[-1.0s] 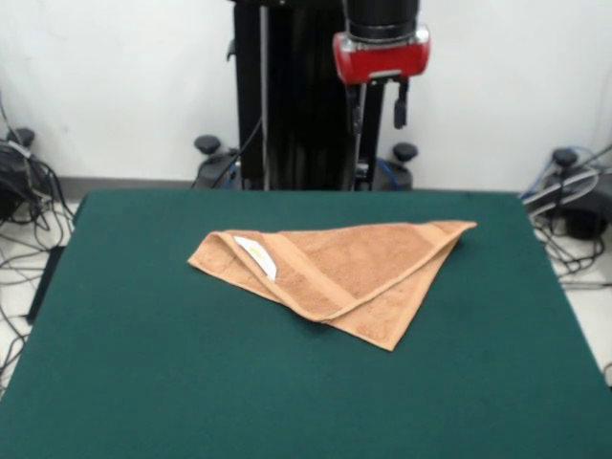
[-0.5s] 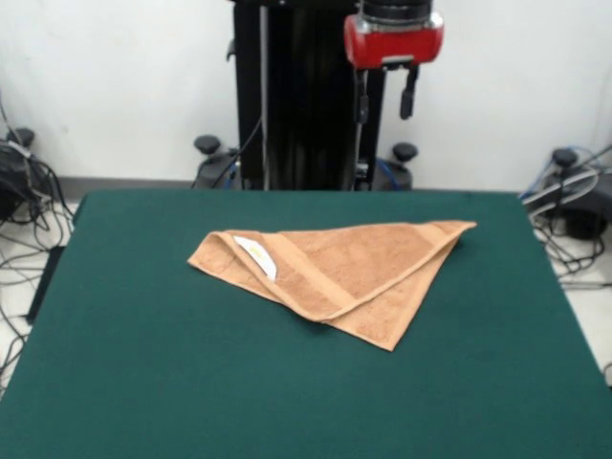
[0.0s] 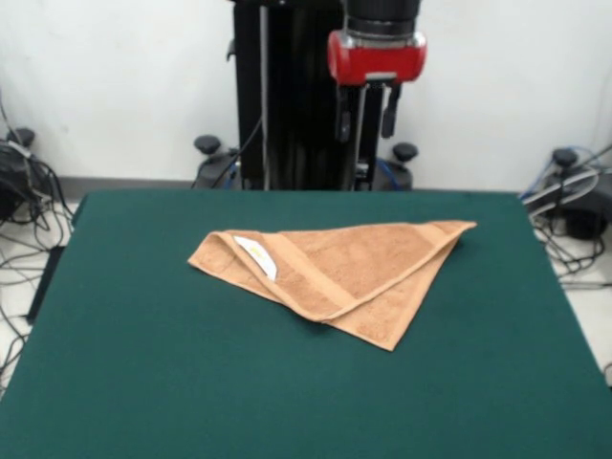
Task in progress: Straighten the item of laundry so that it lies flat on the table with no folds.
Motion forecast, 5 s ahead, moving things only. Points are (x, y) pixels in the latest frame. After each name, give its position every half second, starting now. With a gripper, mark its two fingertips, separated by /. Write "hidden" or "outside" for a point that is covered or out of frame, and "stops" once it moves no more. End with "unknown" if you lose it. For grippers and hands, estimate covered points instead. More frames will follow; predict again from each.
gripper: (387, 131)/(355, 134) (389, 190)/(358, 192) (389, 231)/(358, 232) (354, 257)/(324, 257) (337, 265)/(308, 265) (330, 266)/(301, 265) (329, 281)/(300, 279) (340, 300)/(310, 297) (337, 302)/(307, 299) (331, 298)/(302, 295) (319, 296)/(291, 292)

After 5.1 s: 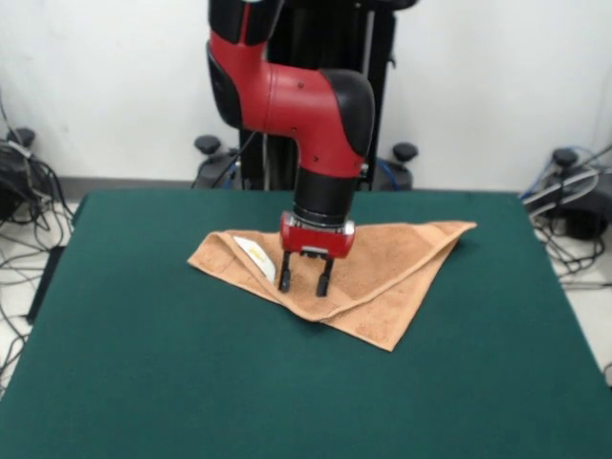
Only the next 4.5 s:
orange towel: (339, 272) (339, 272) (339, 272) (339, 272) (339, 272) (339, 272) (338, 270) (334, 264) stops
gripper: (319, 296)/(291, 293) (319, 296)/(292, 293) (320, 296)/(292, 293) (321, 295)/(293, 292) (315, 294)/(312, 294) (314, 294)/(314, 294) (311, 274)/(311, 274) (302, 229)/(302, 229) (304, 208)/(304, 208) (313, 203)/(313, 203)

